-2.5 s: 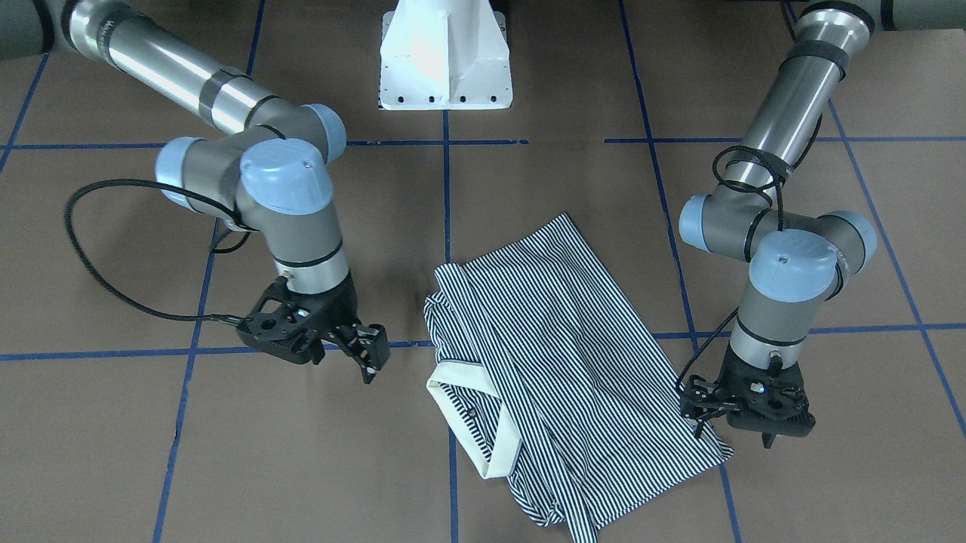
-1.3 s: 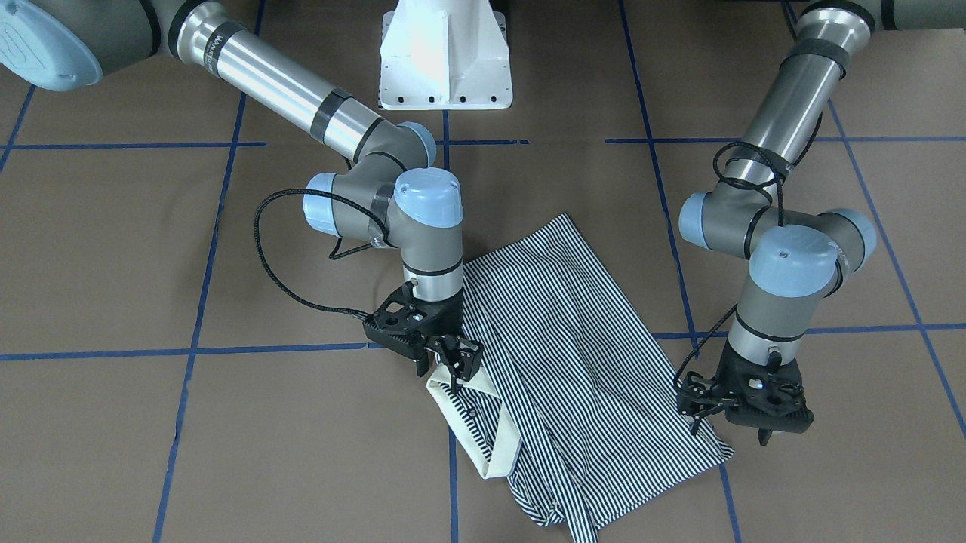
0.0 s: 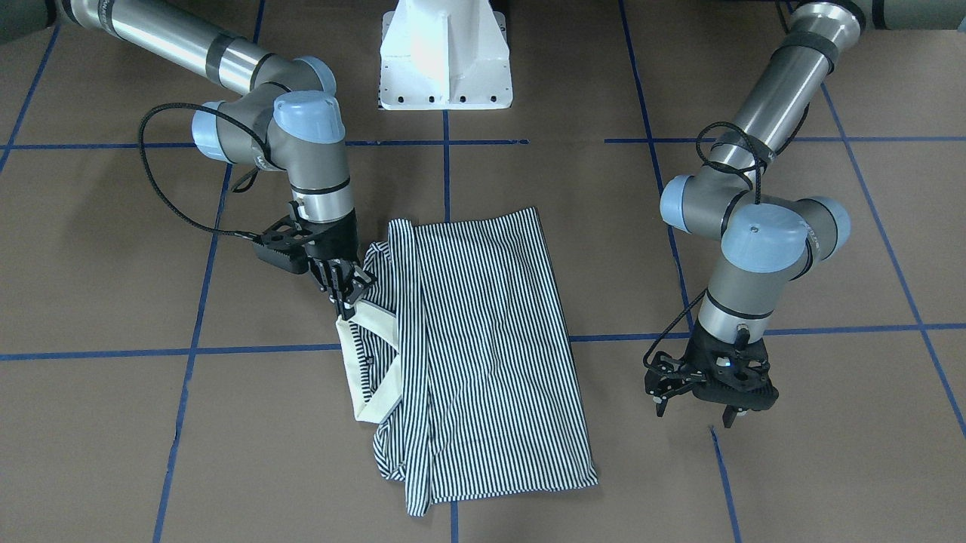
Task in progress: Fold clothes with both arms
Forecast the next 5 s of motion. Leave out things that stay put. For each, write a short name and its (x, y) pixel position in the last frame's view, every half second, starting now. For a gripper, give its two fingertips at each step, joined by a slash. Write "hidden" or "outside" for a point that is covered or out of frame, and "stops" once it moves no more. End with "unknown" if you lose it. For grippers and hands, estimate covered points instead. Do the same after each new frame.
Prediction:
striped shirt with white collar: (466, 359) (460, 355) (453, 351) (446, 347) stops
robot's left gripper: (724, 426)/(662, 415) (707, 419)/(645, 407) (685, 402)/(625, 389) (630, 316)/(578, 303) (556, 230)/(523, 228) (533, 216)/(511, 217) (531, 216)/(511, 216) (530, 215)/(511, 215) (528, 215)/(512, 215) (514, 206)/(509, 206) (511, 204)/(509, 204)
robot's right gripper: (350, 321)/(348, 320) (333, 299)/(325, 296) (321, 270)/(281, 263) (338, 227)/(293, 223) (350, 210)/(308, 206) stops

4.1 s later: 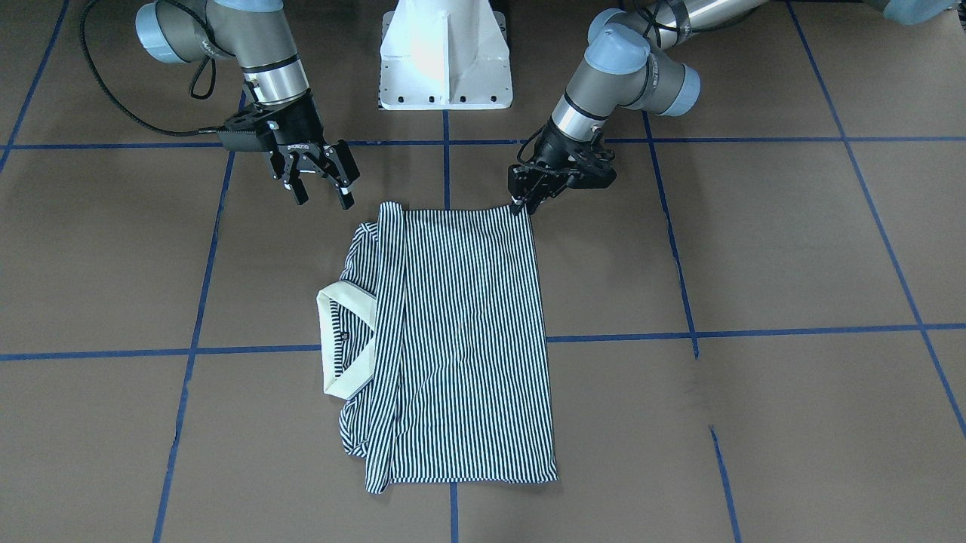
robot's right gripper: (350, 210)/(307, 206) (350, 210)/(308, 206) (351, 209)/(309, 206) (352, 209)/(310, 206) (351, 210)/(309, 206) (350, 210)/(308, 206) (352, 209)/(310, 206) (374, 205)/(340, 200) (395, 213)/(357, 203) (399, 219)/(361, 208) (400, 224)/(364, 216)

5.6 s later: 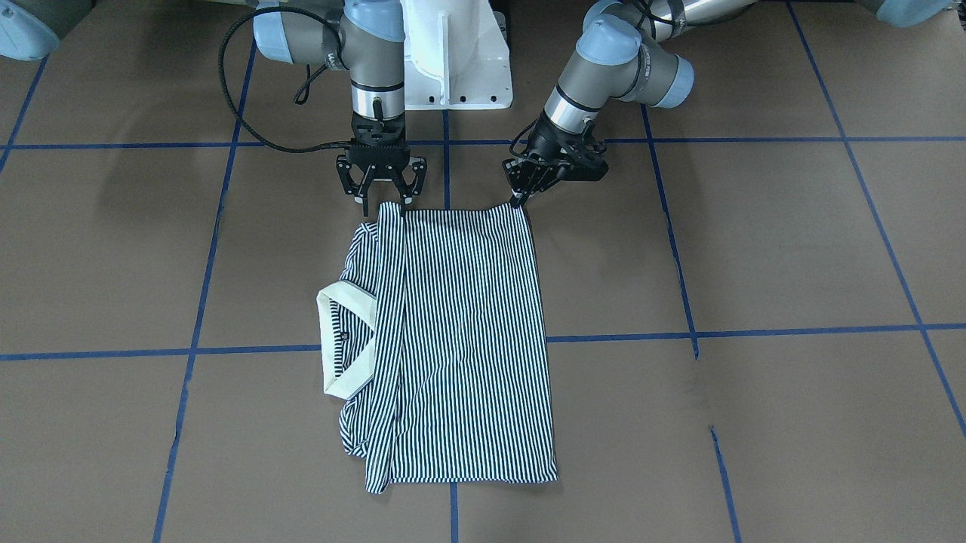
robot's right gripper: (412, 213)/(379, 216) (410, 216)/(384, 220) (407, 218)/(386, 221) (410, 215)/(389, 218) (402, 218)/(387, 220) (387, 222)/(387, 222) (348, 225)/(348, 225) (348, 220)/(341, 221) (382, 206)/(338, 206) (402, 221)/(353, 213) (392, 237)/(354, 225)

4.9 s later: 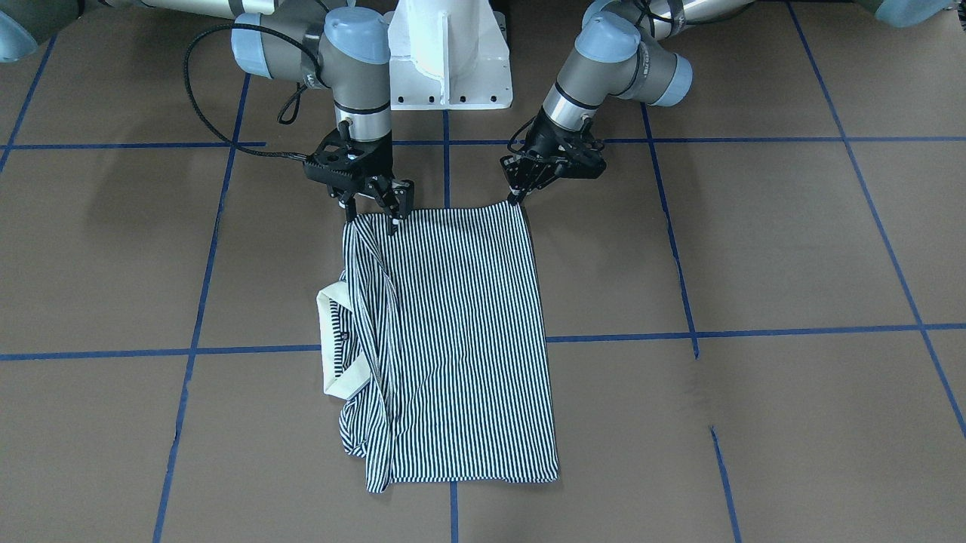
striped shirt with white collar: (444, 347) (444, 347) (444, 347) (444, 347) (444, 347) (444, 346) (444, 339) (443, 262) (444, 242) (446, 249) (447, 255)
robot's left gripper: (512, 206)/(511, 206) (512, 206)/(511, 206) (512, 206)/(511, 206) (512, 206)/(511, 206) (512, 206)/(511, 206) (511, 205)/(511, 205) (508, 202)/(508, 202) (506, 134)/(505, 134) (521, 74)/(520, 73) (520, 147)/(519, 147) (529, 231)/(528, 231)
robot's right gripper: (394, 235)/(355, 223) (386, 240)/(350, 227) (382, 238)/(348, 225) (380, 237)/(349, 226) (376, 235)/(353, 227) (365, 233)/(363, 233) (367, 232)/(365, 232) (362, 171)/(360, 170) (347, 117)/(345, 116) (370, 186)/(367, 185) (382, 275)/(380, 274)

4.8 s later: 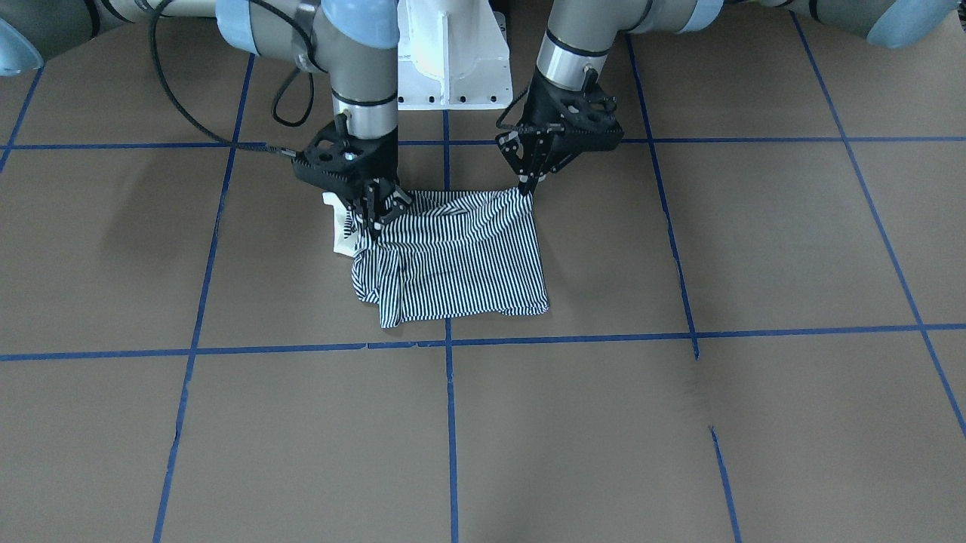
robot's left gripper: (525, 197)/(524, 198) (536, 271)/(535, 272) (544, 302)/(543, 303) (597, 309)/(558, 304) (635, 308)/(578, 296) (635, 307)/(578, 295) (634, 306)/(577, 294) (632, 303)/(575, 291) (672, 287)/(612, 269) (885, 292)/(807, 268) outside/(941, 229)
robot's right gripper: (376, 242)/(374, 241) (383, 300)/(381, 299) (383, 308)/(380, 307) (403, 307)/(367, 296) (435, 277)/(380, 269) (431, 276)/(378, 273) (391, 329)/(336, 323) (352, 374)/(292, 366) (269, 371)/(200, 370) (33, 317)/outside outside

